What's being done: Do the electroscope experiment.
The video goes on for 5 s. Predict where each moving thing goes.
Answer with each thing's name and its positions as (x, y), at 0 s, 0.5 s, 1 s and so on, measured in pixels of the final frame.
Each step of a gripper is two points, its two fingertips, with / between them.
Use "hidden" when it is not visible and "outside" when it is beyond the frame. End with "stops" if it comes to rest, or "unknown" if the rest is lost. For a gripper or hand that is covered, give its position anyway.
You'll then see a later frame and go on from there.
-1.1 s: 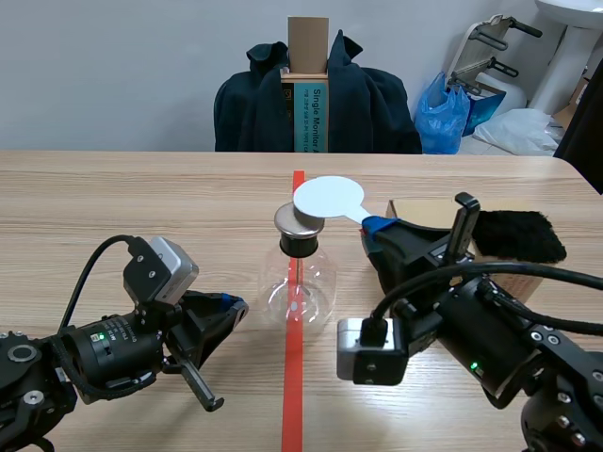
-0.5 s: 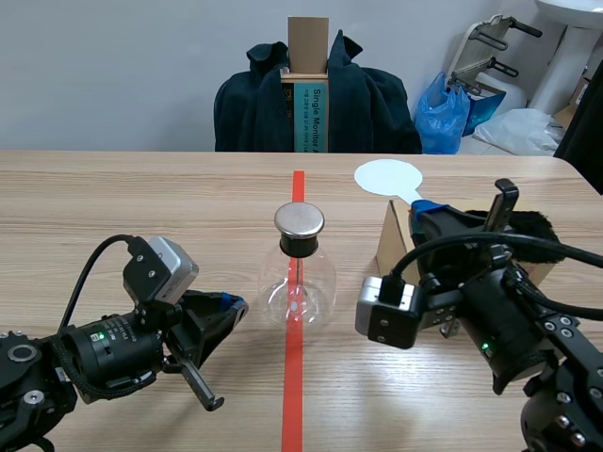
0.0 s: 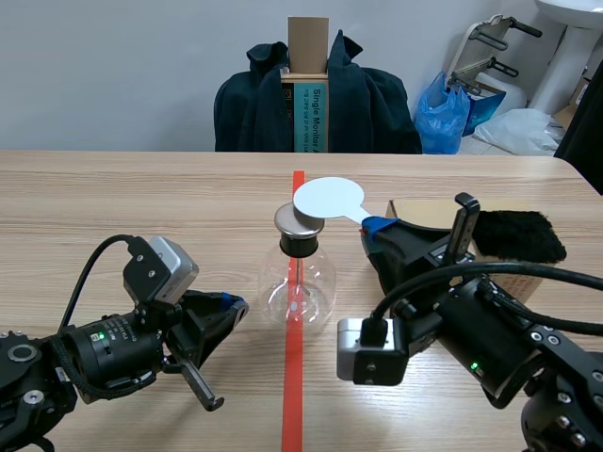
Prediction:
white round paddle with red-taped handle: (339, 206) (322, 214) (337, 207) (382, 191) (360, 197) (318, 215) (317, 217) (347, 201) (422, 161) (470, 175) (460, 211)
robot's right gripper: (368, 226)/(368, 225) (347, 238)/(348, 236) (359, 231)/(359, 229) (403, 212)/(403, 211) (384, 219)/(384, 217) (349, 237)/(349, 235) (345, 239)/(345, 238) (371, 224)/(371, 223) (447, 176)/(448, 175) (495, 204)/(495, 202) (479, 229)/(480, 228)

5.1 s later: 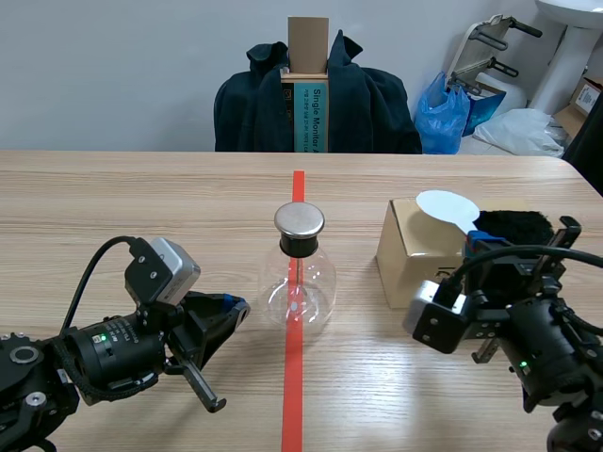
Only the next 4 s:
white round paddle with red-taped handle: (455, 218) (447, 239) stops
robot's left gripper: (245, 308)/(245, 308) (245, 308)/(245, 308) (245, 308)/(245, 308) (245, 308)/(245, 308) (166, 283)/(220, 373) (143, 294)/(201, 388) (143, 290)/(201, 383) stops
robot's right gripper: (472, 236)/(472, 235) (460, 260)/(478, 232) (462, 272)/(499, 221) (487, 319)/(528, 269) outside (590, 70)/outside (532, 126)/outside (530, 145)/outside (530, 147)/outside

